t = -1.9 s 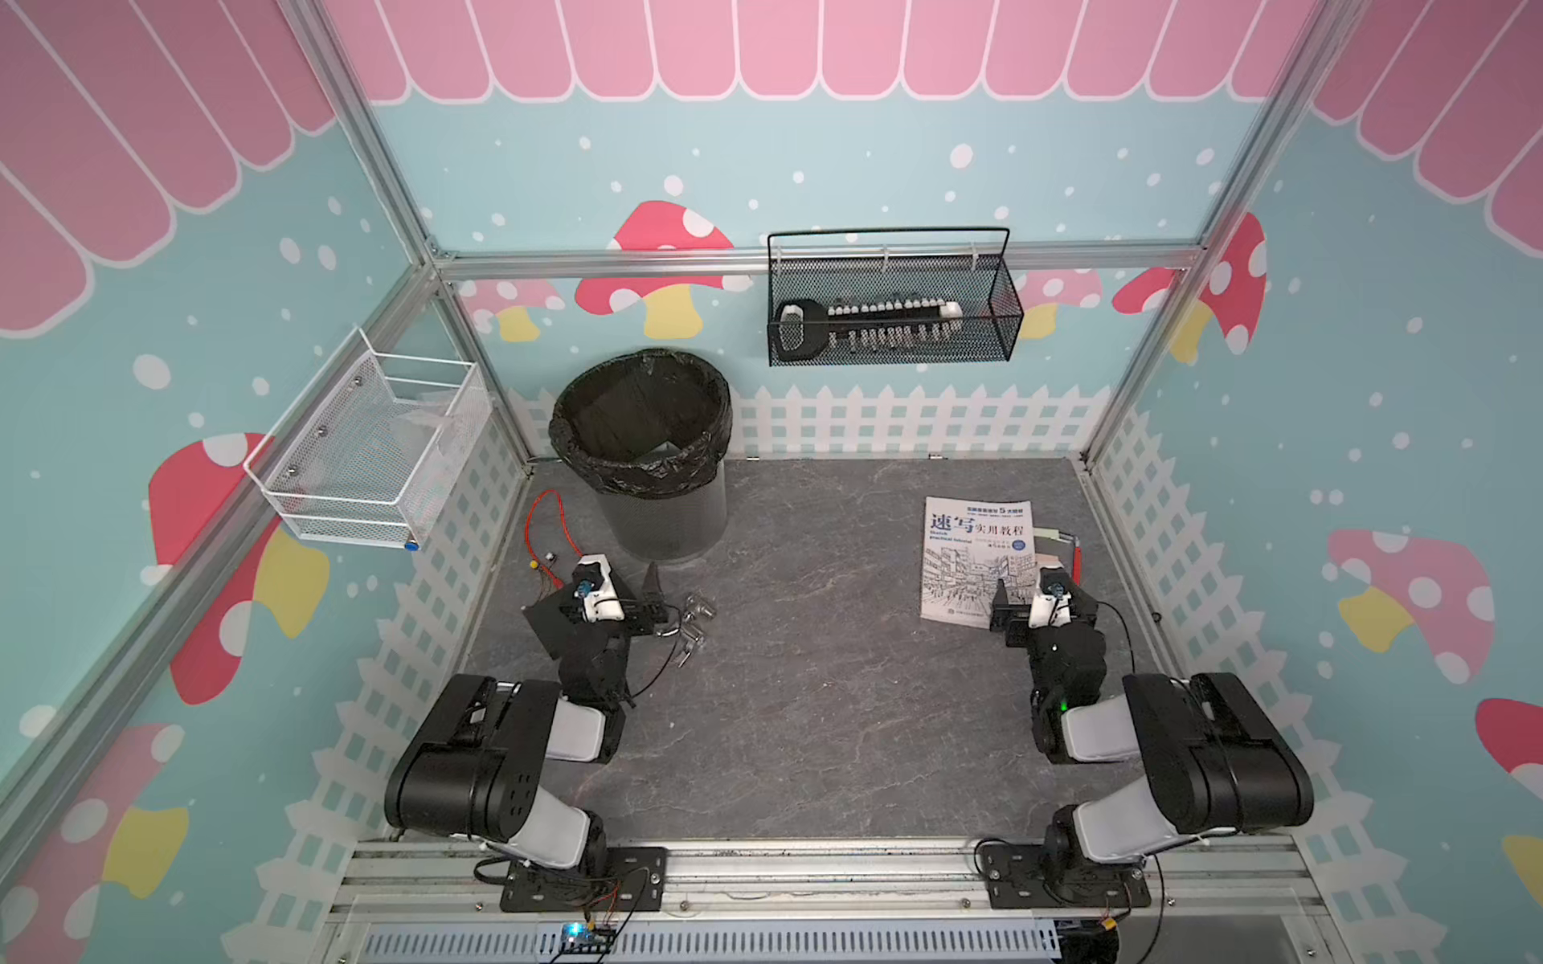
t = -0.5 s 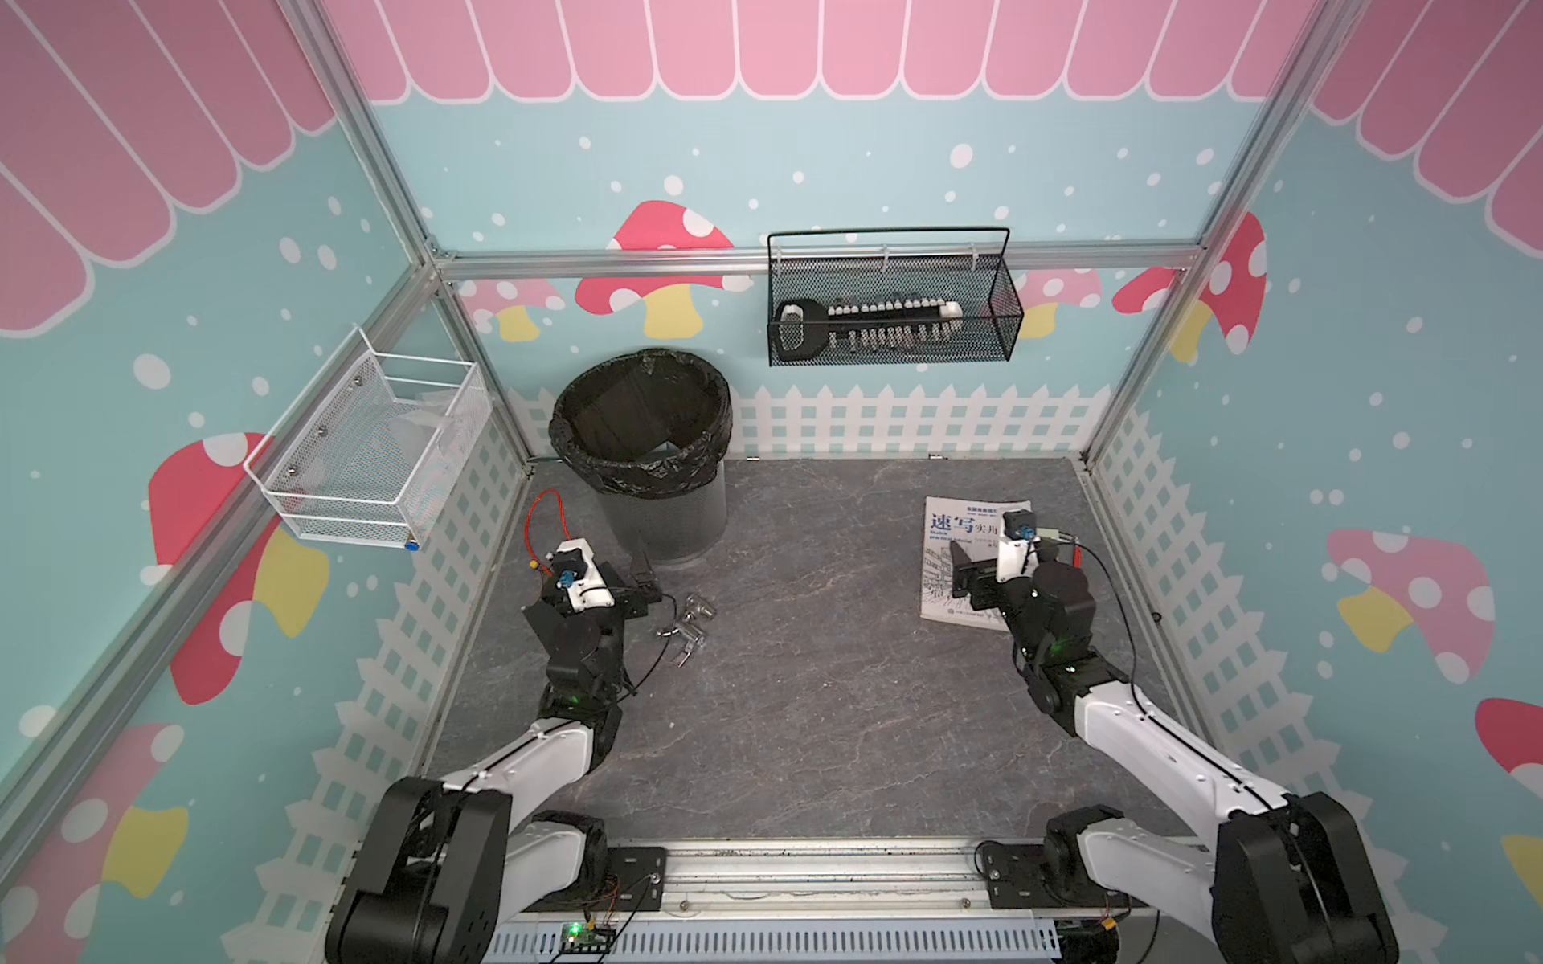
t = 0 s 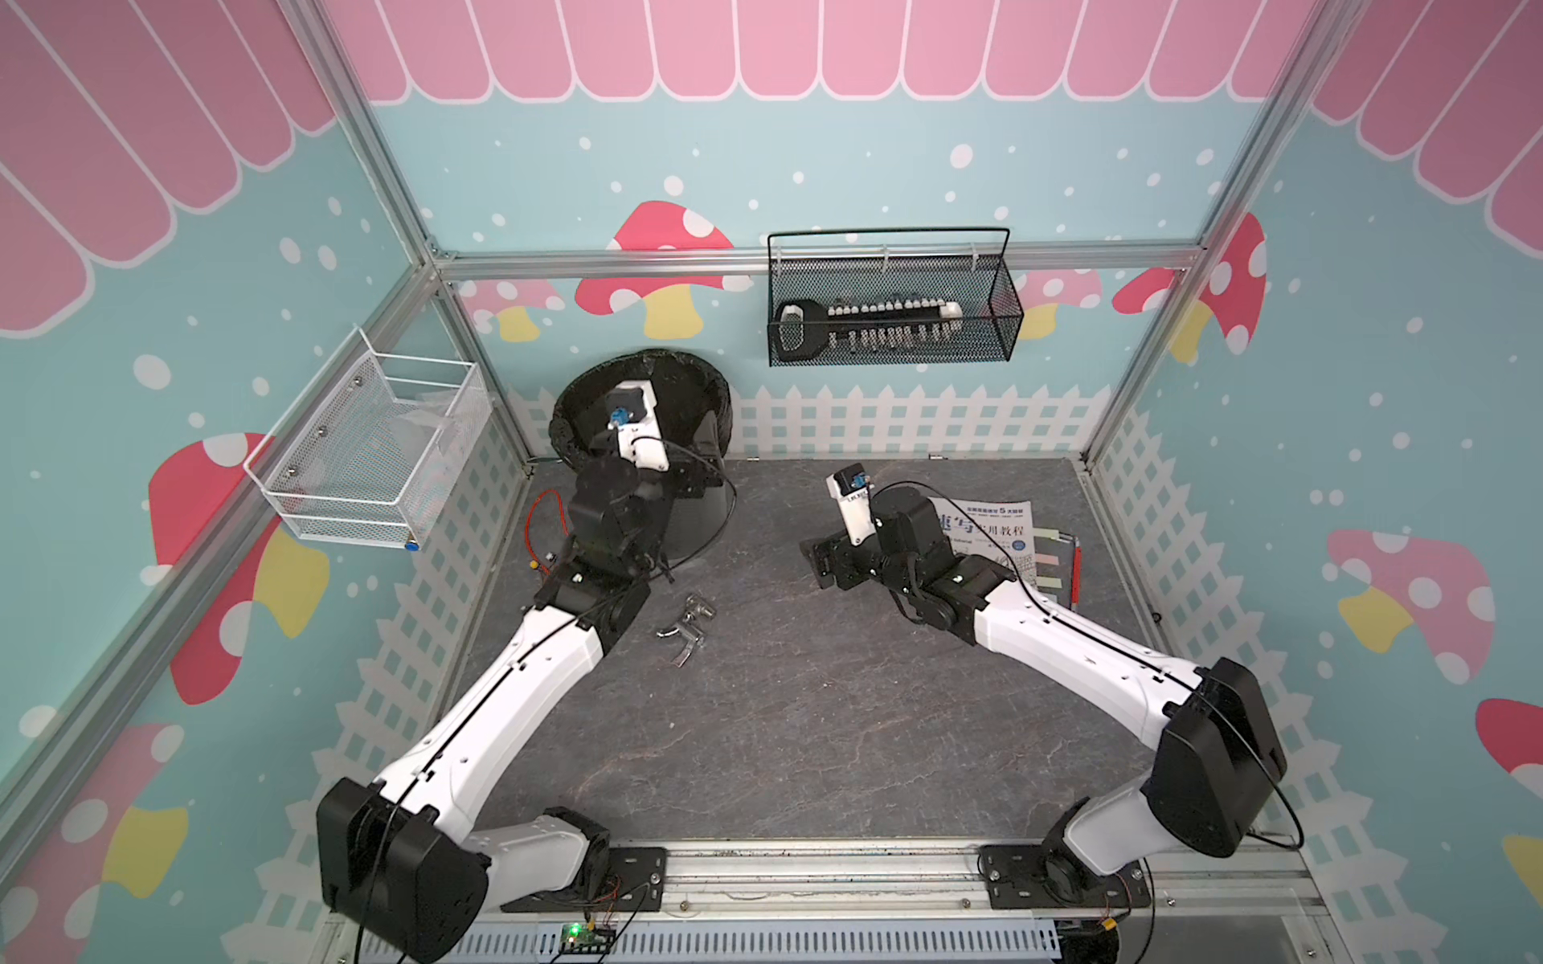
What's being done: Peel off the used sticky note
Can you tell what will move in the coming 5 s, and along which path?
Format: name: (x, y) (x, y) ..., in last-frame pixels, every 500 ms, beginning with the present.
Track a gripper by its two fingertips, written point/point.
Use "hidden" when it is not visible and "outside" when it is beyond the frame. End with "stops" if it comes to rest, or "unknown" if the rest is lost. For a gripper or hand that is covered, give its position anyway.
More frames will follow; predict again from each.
trash bin with black liner: (646, 453) (646, 453) (643, 450) (654, 450) (702, 471) (757, 488) (800, 479) (827, 469) (839, 460) stops
robot's left gripper: (639, 418)/(711, 418) (687, 401)/(744, 431) (697, 419)/(738, 450) (706, 431)/(731, 453) (758, 459)/(780, 487) (802, 486)/(823, 515) (851, 472)/(871, 502) (885, 454)/(904, 483) (886, 445)/(907, 476) (883, 380)/(924, 432) (841, 444)/(907, 498)
robot's right gripper: (804, 543)/(854, 521) (823, 567)/(875, 544) (834, 582)/(886, 560) (834, 589)/(886, 567) (850, 588)/(904, 567) (901, 591)/(963, 574) (903, 595)/(967, 578) (905, 595)/(971, 578) (907, 598)/(973, 582) (905, 608)/(968, 591) (975, 591)/(1038, 592)

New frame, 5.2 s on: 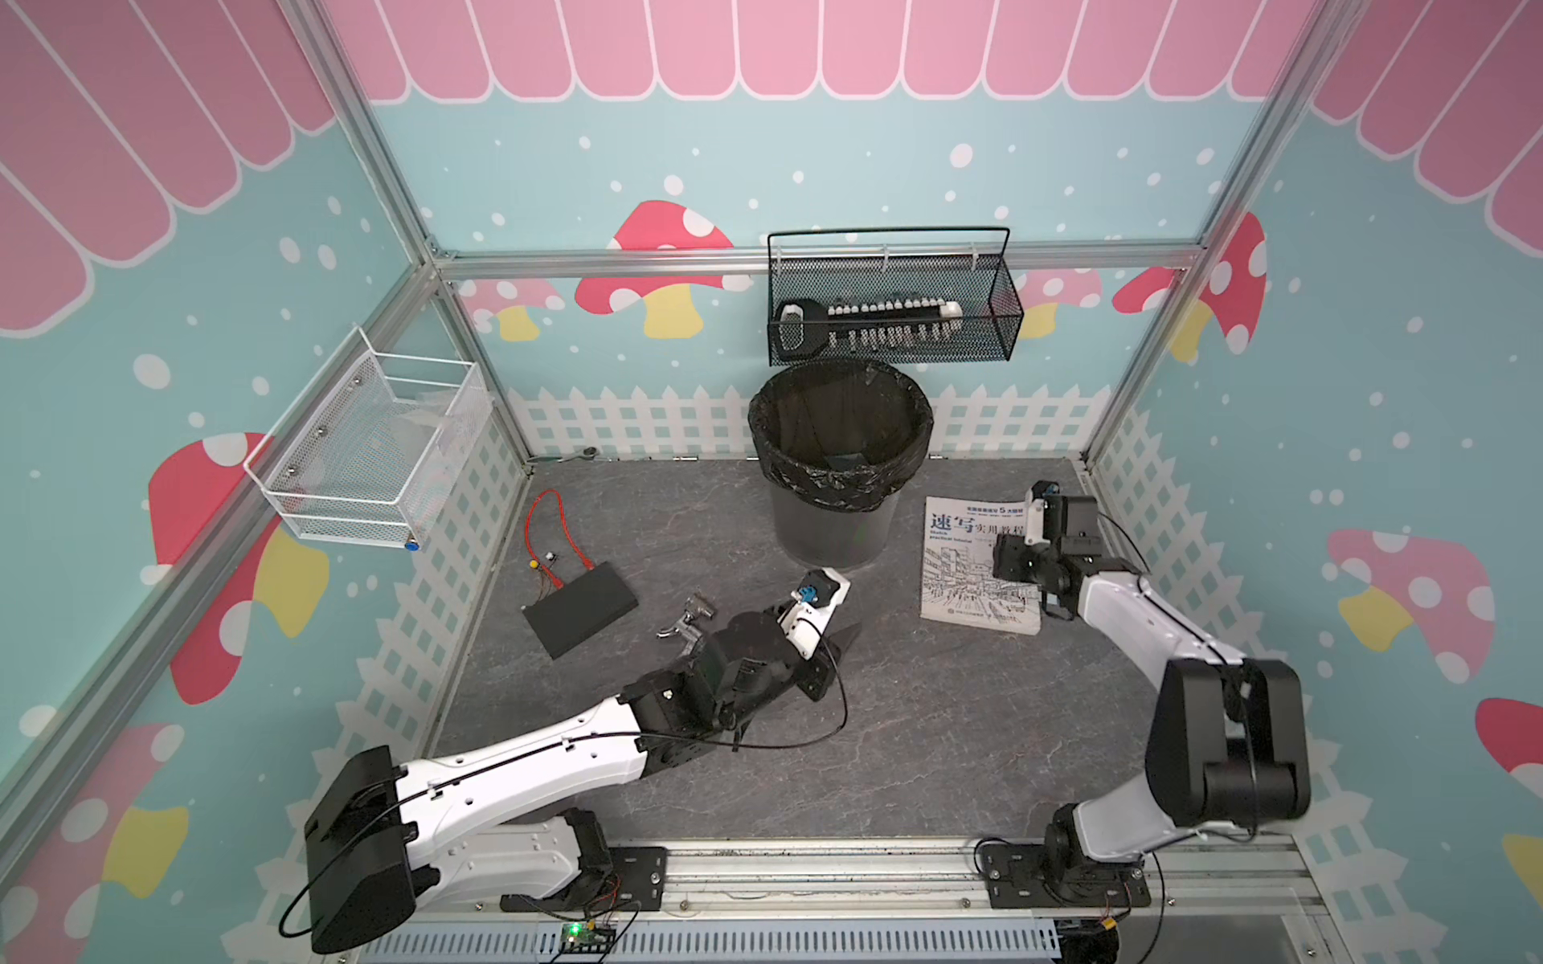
white paperback book: (981, 564) (981, 564) (980, 569) (976, 594) (973, 633) (970, 671) (970, 684) (971, 684) (960, 684) (927, 682) (891, 676)
robot's left gripper: (836, 604)/(861, 625) (829, 653)/(829, 653) (836, 651)/(836, 651) (844, 655)/(844, 655) (841, 654)/(841, 654) (850, 680)/(850, 680) (897, 684)/(897, 684) (904, 683)/(904, 683) (903, 681)/(903, 681) (885, 664)/(885, 664) (857, 662)/(857, 662)
robot's right gripper: (995, 552)/(1035, 556) (985, 488)/(987, 488) (986, 501)/(988, 501) (978, 536)/(980, 537) (937, 596)/(939, 596) (971, 563)/(993, 565) (1017, 657)/(1019, 657) (1046, 667)/(1048, 668) (1027, 666)/(1029, 667) (975, 672)/(977, 672) (939, 658)/(942, 658)

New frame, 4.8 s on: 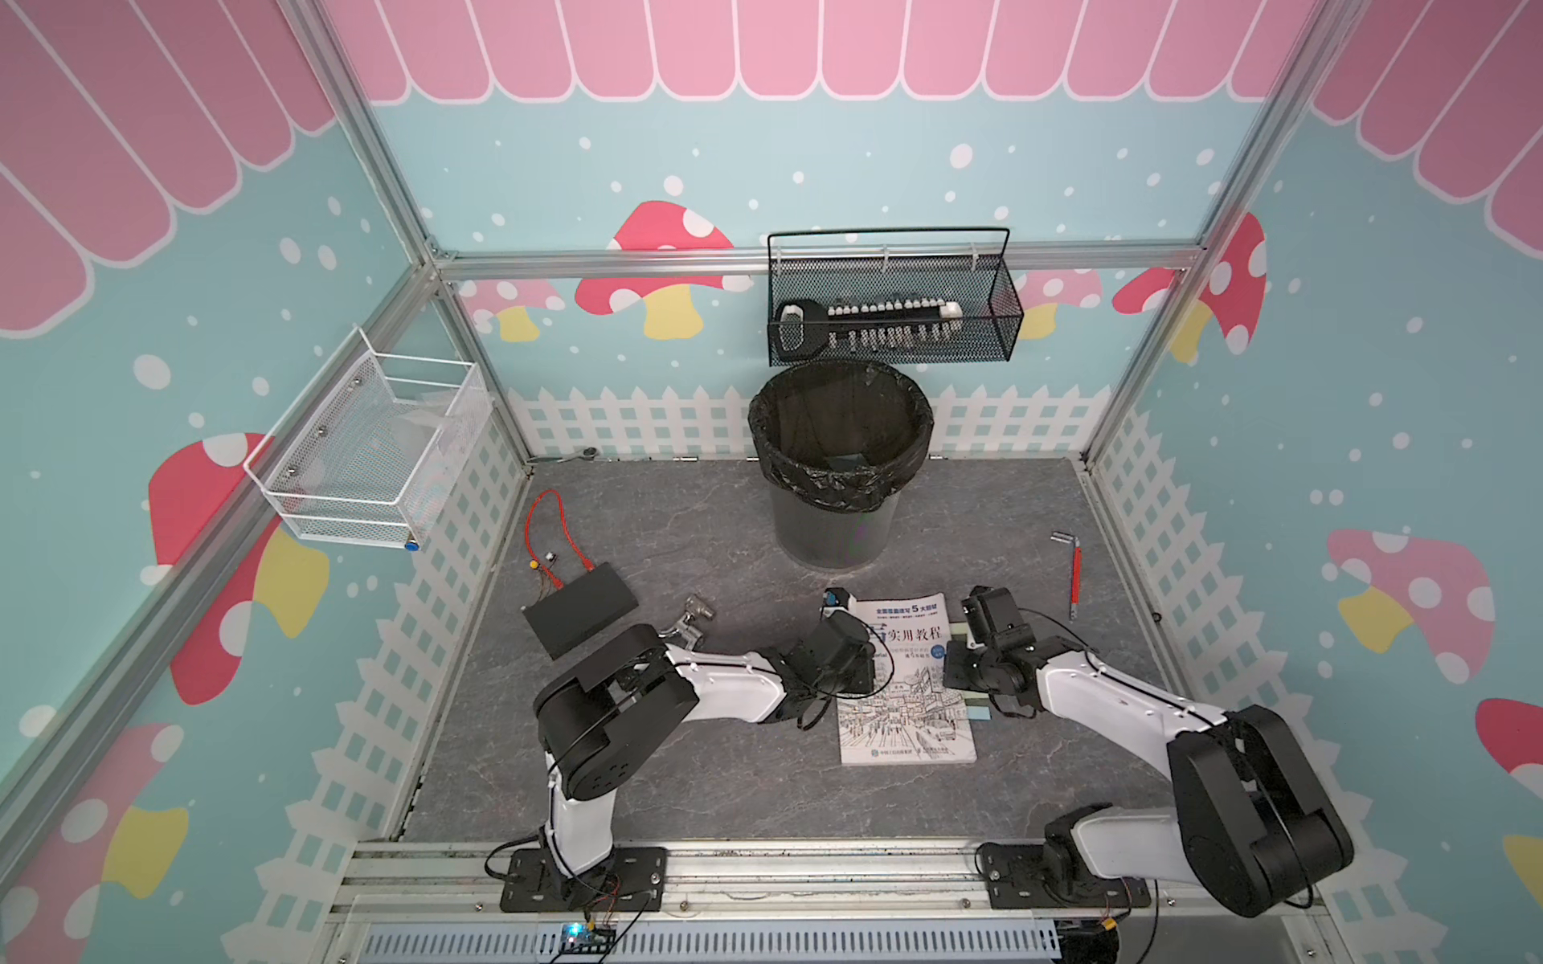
white paperback book: (904, 680) (875, 672) (861, 670) stops
robot's left gripper: (868, 661)/(868, 661) (845, 656)/(845, 656) (837, 649)/(837, 649) (826, 613)/(826, 613) (804, 661)/(804, 661) (816, 657)/(816, 657) (820, 651)/(820, 651) (819, 649)/(819, 649) (819, 647)/(819, 647) (820, 641)/(820, 641) (822, 633)/(822, 633)
robot's right gripper: (956, 668)/(958, 669) (923, 655)/(925, 655) (914, 659)/(918, 659) (915, 650)/(947, 647) (888, 671)/(918, 665) (902, 629)/(931, 625) (891, 625)/(913, 621) (889, 620)/(910, 616) (890, 621)/(910, 617) (883, 623)/(901, 619) (876, 624)/(893, 619)

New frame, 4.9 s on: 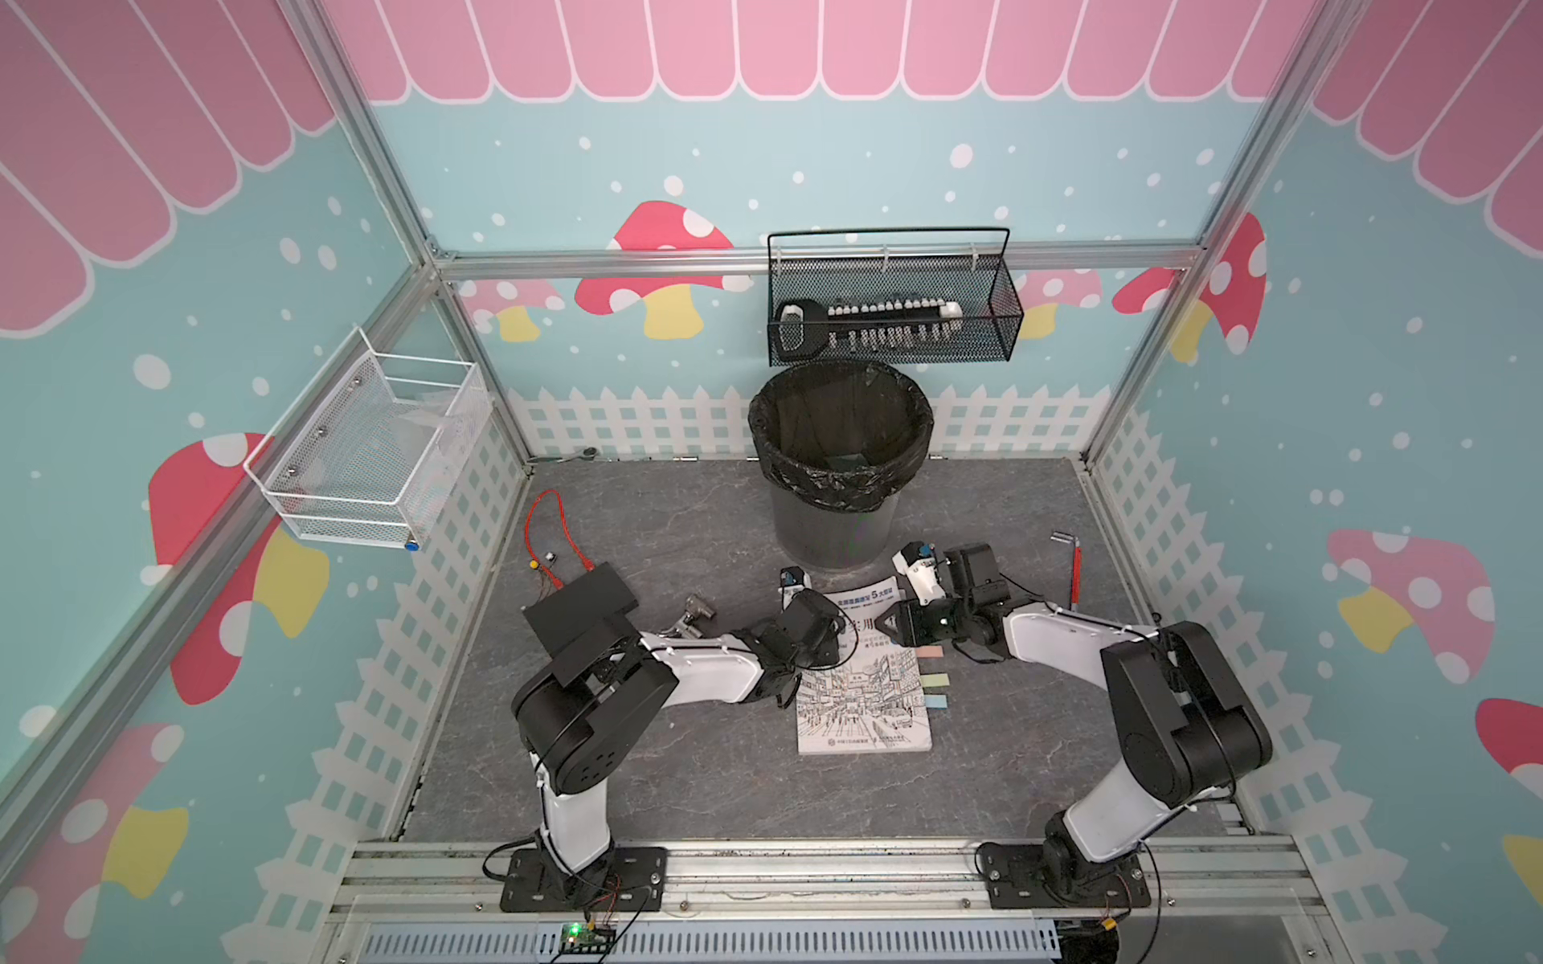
robot's right gripper: (876, 623)/(893, 619) (891, 623)/(915, 619) (890, 622)/(914, 618) (887, 625)/(910, 621) (882, 623)/(904, 618) (871, 627)/(892, 621) (871, 640)/(893, 634) (877, 653)/(899, 646) (874, 661)/(891, 657) (868, 647)/(878, 644) (849, 640)/(862, 635)

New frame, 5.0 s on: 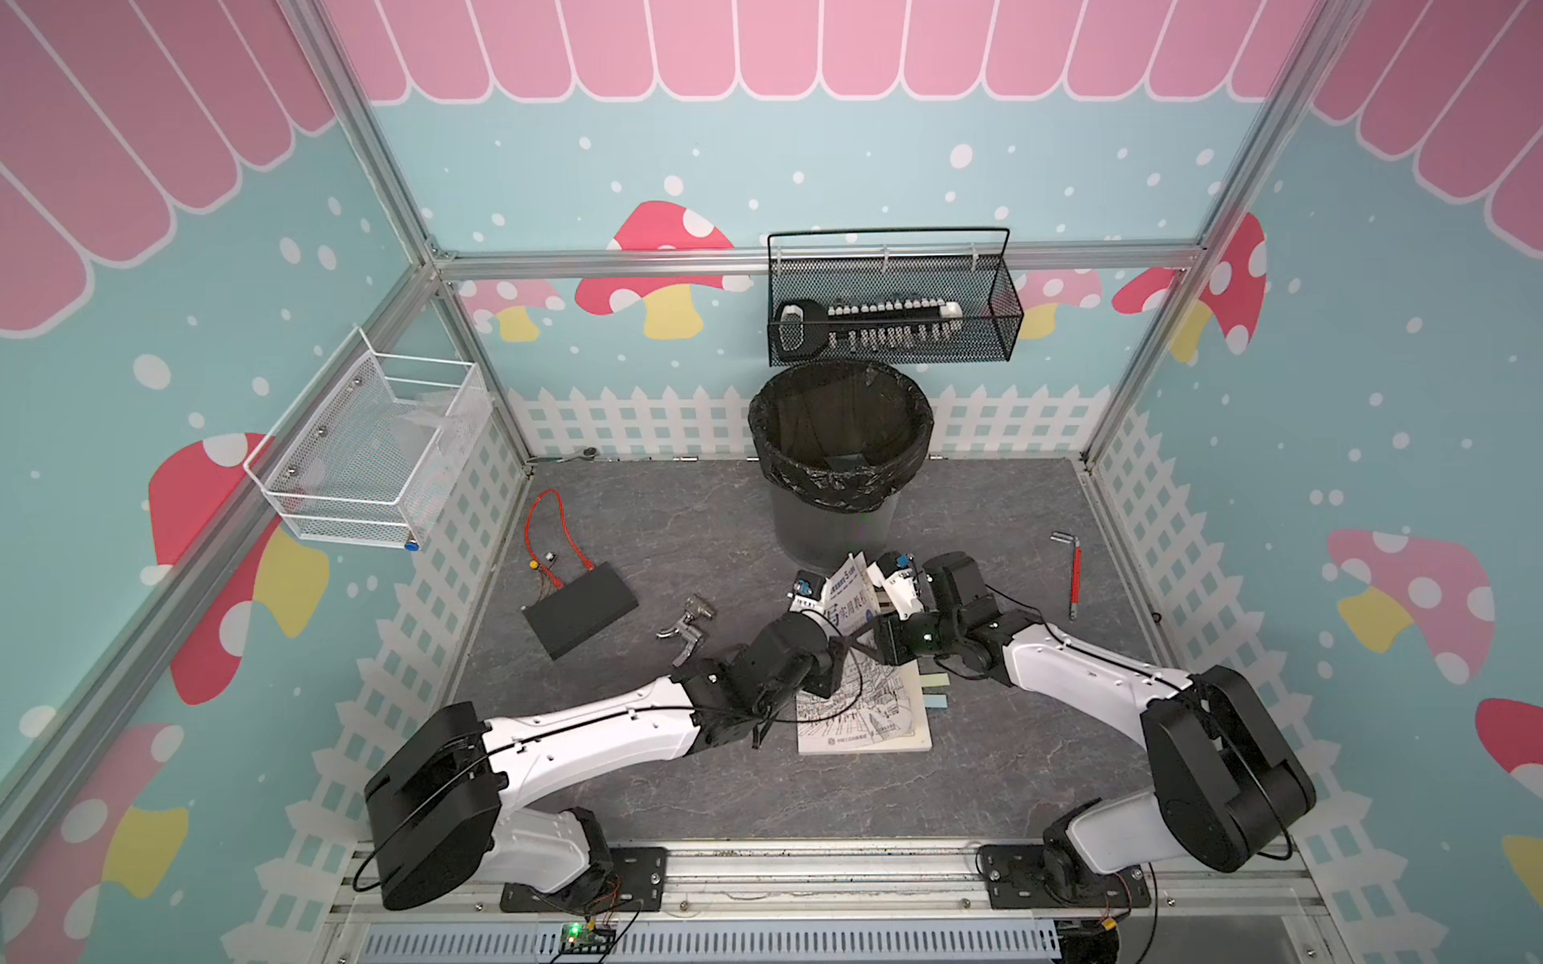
white paperback book: (861, 660) (861, 660) (861, 660) (861, 660) (859, 660) (846, 657) (827, 660) (813, 665) stops
robot's left gripper: (813, 628)/(847, 639) (844, 690)/(886, 718) (883, 670)/(936, 695) (865, 689)/(890, 698) (870, 692)/(870, 692) (811, 684)/(811, 684) (724, 689)/(724, 689) (719, 702)/(719, 702) (691, 700)/(754, 692) (752, 676)/(772, 676) (771, 676)/(773, 676)
robot's right gripper: (849, 640)/(862, 635) (836, 631)/(853, 625) (834, 633)/(851, 628) (832, 633)/(849, 628) (831, 630)/(856, 624) (857, 582)/(886, 575) (844, 619)/(846, 618) (771, 640)/(773, 639) (754, 646)/(755, 645) stops

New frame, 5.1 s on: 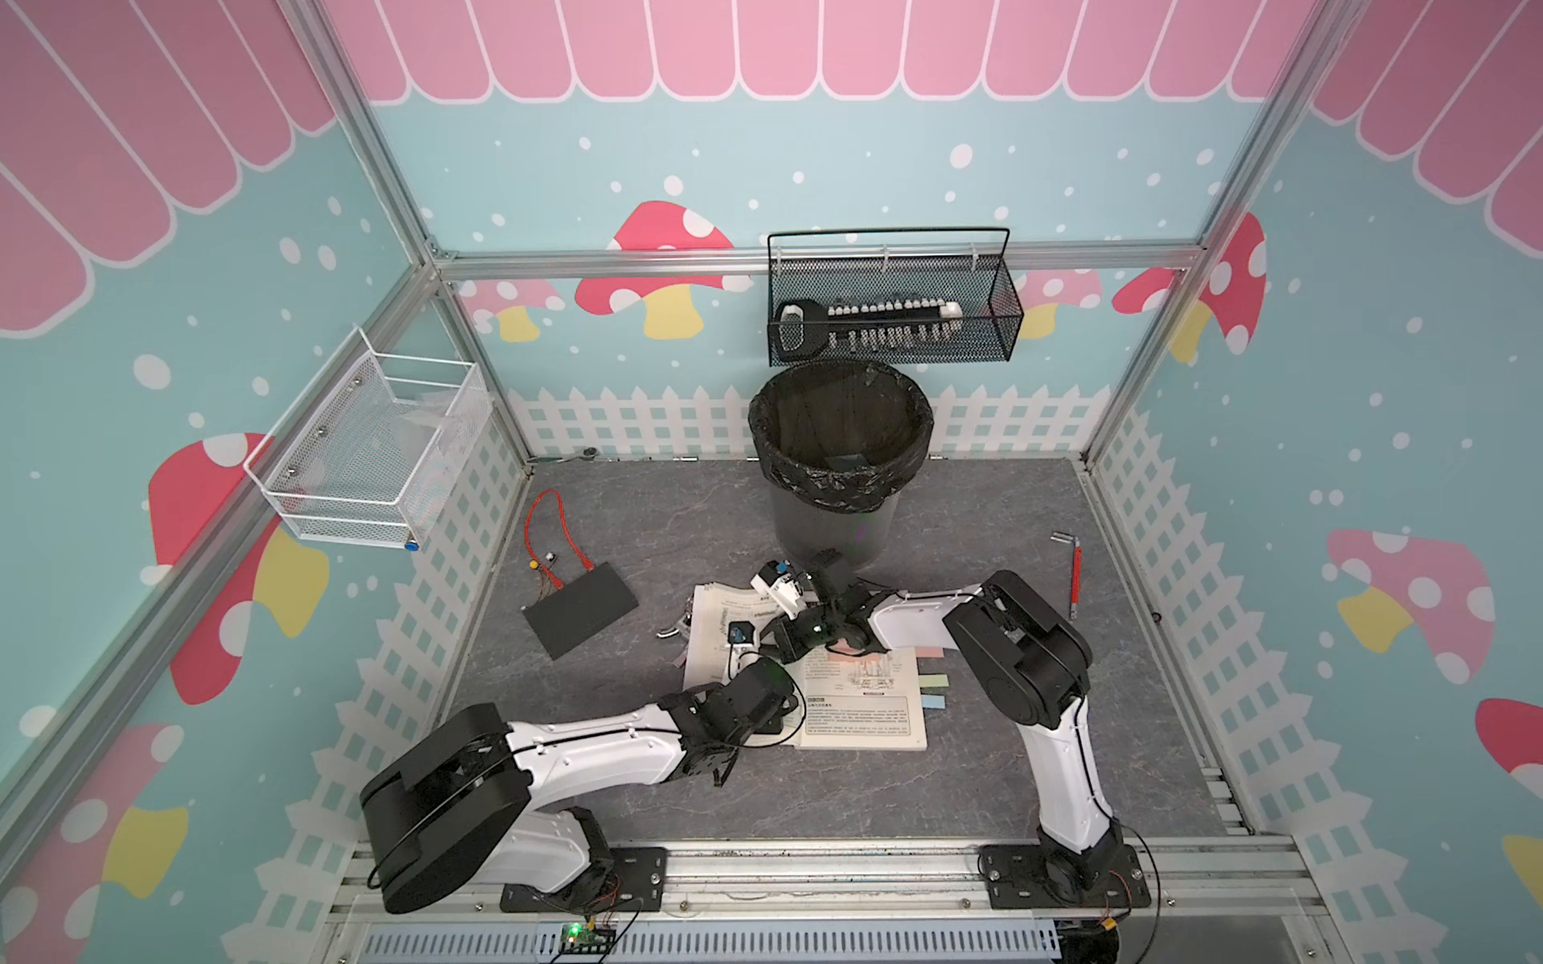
pink square sticky note: (851, 643) (851, 643) (851, 643) (851, 643) (851, 643) (861, 639) (874, 602) (885, 519) (859, 469) hidden hidden
robot's left gripper: (764, 687)/(764, 687) (748, 680)/(748, 680) (744, 687)/(744, 687) (741, 693)/(741, 693) stops
robot's right gripper: (751, 647)/(753, 646) (752, 648)/(753, 647) (778, 613)/(803, 603) (847, 665)/(880, 669) (845, 654)/(875, 663) (865, 649)/(870, 651) (898, 613)/(900, 614) (919, 473)/(922, 473) (871, 413)/(873, 413) (841, 389)/(868, 388) (822, 535)/(824, 534)

